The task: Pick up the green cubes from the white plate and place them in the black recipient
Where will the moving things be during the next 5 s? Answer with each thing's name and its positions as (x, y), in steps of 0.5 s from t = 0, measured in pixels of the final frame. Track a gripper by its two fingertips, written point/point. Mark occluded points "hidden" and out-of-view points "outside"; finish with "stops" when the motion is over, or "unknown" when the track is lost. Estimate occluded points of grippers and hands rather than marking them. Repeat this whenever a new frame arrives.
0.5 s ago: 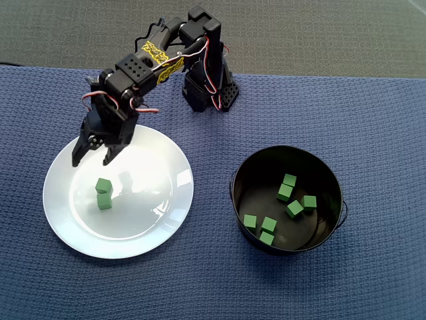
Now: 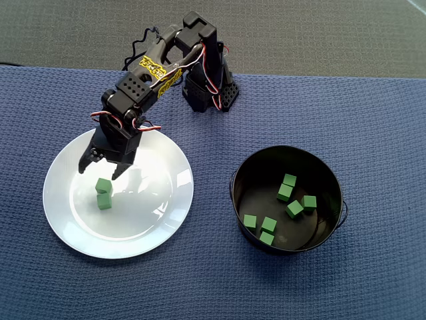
green cube: (103, 186) (103, 186) (103, 186) (105, 184) (107, 181) (127, 167) (219, 186) (274, 209) (280, 214) stops
gripper: (110, 182)/(90, 178) (118, 185)/(98, 182) (117, 189)/(98, 186) (112, 190)/(96, 186) (110, 190)/(107, 189) (128, 168)/(125, 168) (221, 178)/(219, 180) (276, 199)/(274, 211) (235, 195)/(240, 212) (129, 191)/(134, 204) (122, 198)/(125, 211)

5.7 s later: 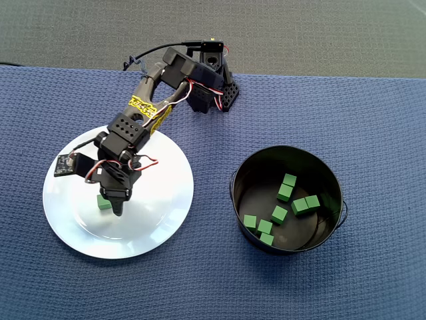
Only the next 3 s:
green cube: (104, 201) hidden hidden (178, 182) (270, 197) (279, 214) (279, 214)
gripper: (121, 196)/(120, 208) (108, 194)/(107, 204) (105, 197)/(104, 199) (187, 177)/(186, 179) (279, 194)/(280, 196) (256, 182)/(272, 210) (198, 156)/(198, 165)

